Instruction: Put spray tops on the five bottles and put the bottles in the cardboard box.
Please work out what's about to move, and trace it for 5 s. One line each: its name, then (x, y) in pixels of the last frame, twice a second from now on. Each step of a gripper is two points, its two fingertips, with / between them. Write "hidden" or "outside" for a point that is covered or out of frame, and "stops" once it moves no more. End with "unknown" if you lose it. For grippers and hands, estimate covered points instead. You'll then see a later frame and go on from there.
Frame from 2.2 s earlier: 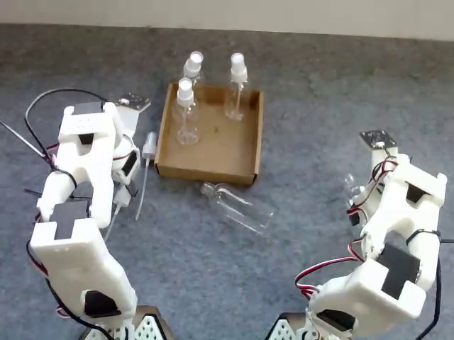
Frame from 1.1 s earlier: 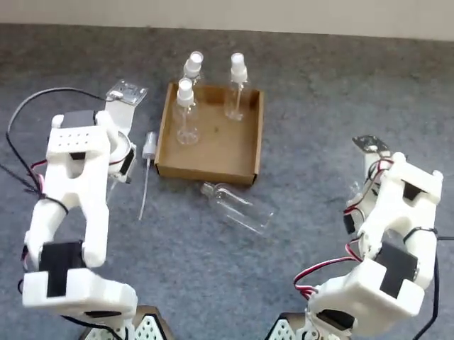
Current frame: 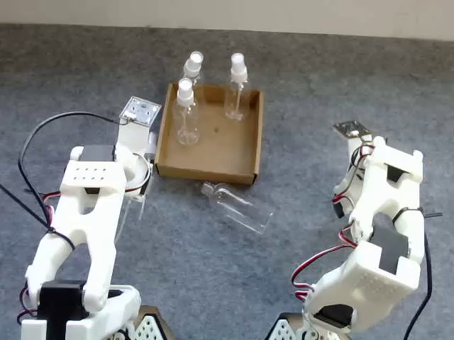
white spray top with tube: (130, 198) (126, 191) (145, 163) (164, 136) (182, 116) (199, 128) (210, 140) (212, 159) (211, 168) (209, 165) (211, 169)
clear plastic bottle: (376, 214) hidden hidden hidden (218, 205) (224, 206) (228, 205) (232, 205) (232, 201) (228, 196) (226, 197)
left gripper: (128, 179)/(143, 183) (123, 172)/(139, 176) (139, 148)/(163, 153) (155, 123)/(186, 130) (171, 106)/(208, 114) (188, 117)/(222, 127) (200, 130)/(230, 140) (202, 150)/(228, 162) (200, 160)/(229, 172) (188, 143)/(219, 157) (178, 134)/(198, 138)
right gripper: (357, 211)/(382, 200) (364, 186)/(389, 177) (301, 193)/(329, 180) (237, 200)/(269, 183) (188, 205)/(220, 185) (192, 205)/(220, 181) (197, 212)/(223, 178) (202, 215)/(229, 175) (205, 211)/(229, 170) (199, 196)/(226, 168) (196, 186)/(226, 168)

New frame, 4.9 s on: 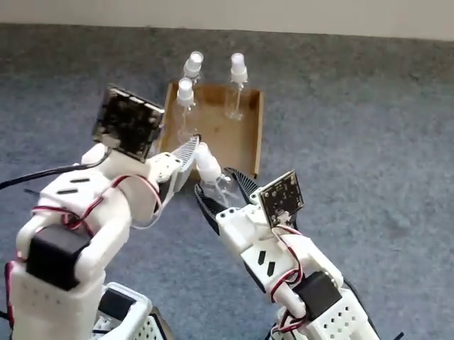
white spray top with tube: (211, 168) (212, 172) (214, 166) (221, 138) (194, 95) (174, 109) (171, 110) (171, 113) (172, 114) (173, 113) (176, 116)
clear plastic bottle: (226, 197) (226, 197) (229, 194) (231, 169) (207, 126) (188, 137) (183, 137) (181, 139) (180, 140) (181, 139) (184, 140)
left gripper: (177, 132)/(199, 136) (180, 139)/(197, 143) (172, 137)/(189, 140) (124, 159)/(136, 160) (127, 174)/(134, 173) (105, 168)/(111, 167) stops
right gripper: (196, 186)/(226, 168) (196, 186)/(226, 169) (199, 181)/(229, 165) (205, 154)/(237, 140) (180, 111)/(211, 98) (162, 121)/(190, 108) (158, 120)/(186, 109) (158, 123)/(185, 113) (158, 125)/(184, 115) (159, 124)/(186, 114) (162, 127)/(188, 116)

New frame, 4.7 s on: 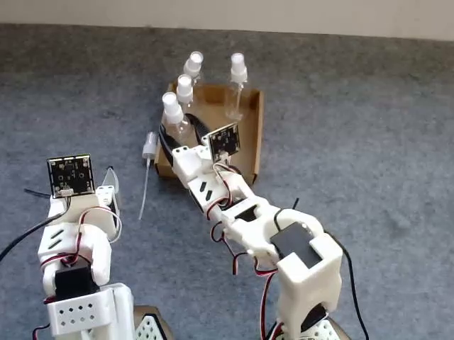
white spray top with tube: (174, 113) (177, 118) (184, 121) (188, 124) stops
clear plastic bottle: (182, 138) (185, 142) (186, 144) (188, 146) stops
clear plastic bottle: hidden hidden hidden hidden hidden hidden (239, 208) (239, 208) hidden hidden (240, 219)
right gripper: (160, 124)/(187, 113) (164, 128)/(189, 118) (166, 128)/(196, 116) (167, 128)/(200, 115) (167, 128)/(208, 113) (166, 125)/(216, 108) (164, 105)/(213, 89) (185, 139)/(223, 120) (214, 197)/(242, 175) (227, 222)/(251, 201) (232, 229)/(253, 212)

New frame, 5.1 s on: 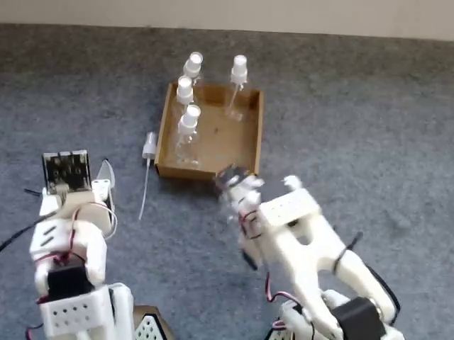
white spray top with tube: (148, 160) (148, 160) (148, 160) (140, 162) (134, 163) (109, 145) (104, 164) (115, 216) (118, 220) (121, 223) (121, 223)
clear plastic bottle: (240, 219) (313, 188) (323, 197) (325, 196) (326, 196) (331, 195) (303, 201) hidden hidden (306, 204) (306, 204)
left gripper: (100, 160)/(106, 159) (92, 144)/(106, 145) (105, 137)/(138, 140) (122, 142)/(146, 145) (128, 146)/(145, 149) (106, 126)/(121, 130) (99, 144)/(116, 147) (112, 190)/(128, 192) (116, 195)/(132, 197) (118, 199)/(135, 201) (118, 199)/(135, 201)
right gripper: (233, 231)/(254, 214) (306, 200)/(327, 187) (317, 206)/(339, 193) (318, 206)/(339, 193) (318, 206)/(340, 193) (323, 200)/(345, 191) (327, 197)/(357, 191) (304, 195)/(339, 186) (296, 197)/(330, 188) (289, 199)/(323, 190) (292, 203)/(316, 195)

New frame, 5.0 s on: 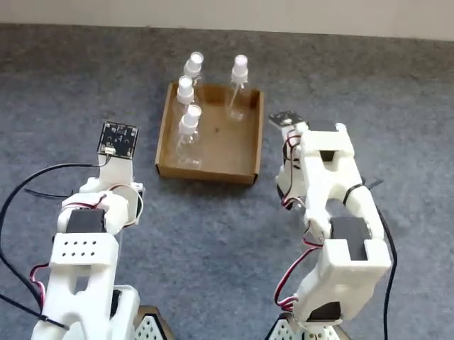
white spray top with tube: (121, 223) (121, 223) (119, 216) (96, 153) (128, 113) (193, 117) (214, 116) (222, 132) (224, 159) (228, 172) (230, 175)
clear plastic bottle: (306, 204) (306, 214) (264, 195) (232, 196) (222, 210) (223, 211) (223, 211) (224, 212) (235, 207) (239, 204) (238, 203)
left gripper: (118, 199)/(135, 201) (118, 199)/(135, 201) (113, 187)/(130, 190) (86, 131)/(110, 130) (115, 91)/(146, 93) (182, 96)/(215, 104) (206, 91)/(236, 101) (219, 106)/(244, 117) (217, 141)/(242, 151) (220, 164)/(246, 176) (196, 143)/(237, 160)
right gripper: (292, 203)/(316, 195) (292, 200)/(317, 193) (249, 199)/(276, 182) (210, 204)/(240, 182) (194, 211)/(223, 186) (192, 211)/(220, 185) (192, 210)/(220, 185) (193, 212)/(222, 186) (210, 207)/(238, 179) (215, 207)/(243, 177) (213, 200)/(244, 176)

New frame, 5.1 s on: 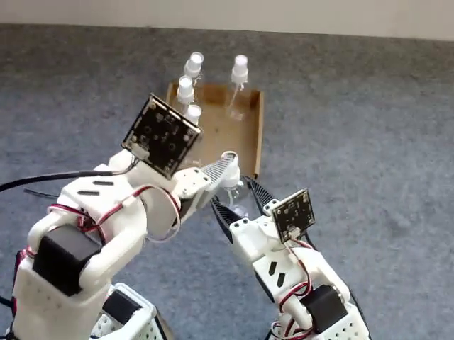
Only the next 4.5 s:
white spray top with tube: (231, 175) (230, 173) (230, 175) (230, 177) (231, 179) (235, 163) (258, 123) (238, 87) (242, 90) (231, 100)
clear plastic bottle: (238, 203) (238, 203) (238, 203) (238, 204) (238, 204) (241, 190) (255, 147) (240, 116) (243, 118) (233, 125)
left gripper: (190, 136)/(235, 155) (211, 163)/(230, 172) (209, 160)/(227, 168) (208, 156)/(225, 163) (206, 153)/(222, 159) (167, 143)/(179, 146) (139, 157)/(146, 157) (141, 165)/(148, 165) stops
right gripper: (212, 198)/(244, 176) (212, 198)/(244, 176) (212, 196)/(244, 176) (212, 195)/(244, 176) (212, 193)/(244, 176) (219, 183)/(252, 166) (234, 132)/(274, 124) (218, 98)/(256, 92) (224, 101)/(258, 97) (215, 113)/(248, 107)

